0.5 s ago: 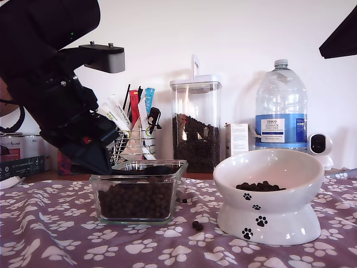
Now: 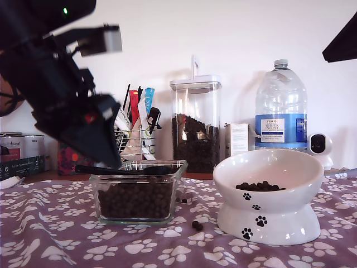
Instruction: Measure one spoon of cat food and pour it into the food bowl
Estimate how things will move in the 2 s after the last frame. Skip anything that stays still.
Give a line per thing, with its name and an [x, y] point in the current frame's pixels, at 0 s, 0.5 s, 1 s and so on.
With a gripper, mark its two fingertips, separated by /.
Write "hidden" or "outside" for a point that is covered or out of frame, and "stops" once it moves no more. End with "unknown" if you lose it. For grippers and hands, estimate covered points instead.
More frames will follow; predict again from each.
left gripper: [115, 169]/[121, 165] [100, 111]/[118, 109] [57, 76]/[63, 72] outside outside
right gripper: [327, 61]/[323, 54] [308, 63]/[305, 56] [338, 55]/[335, 49] outside outside

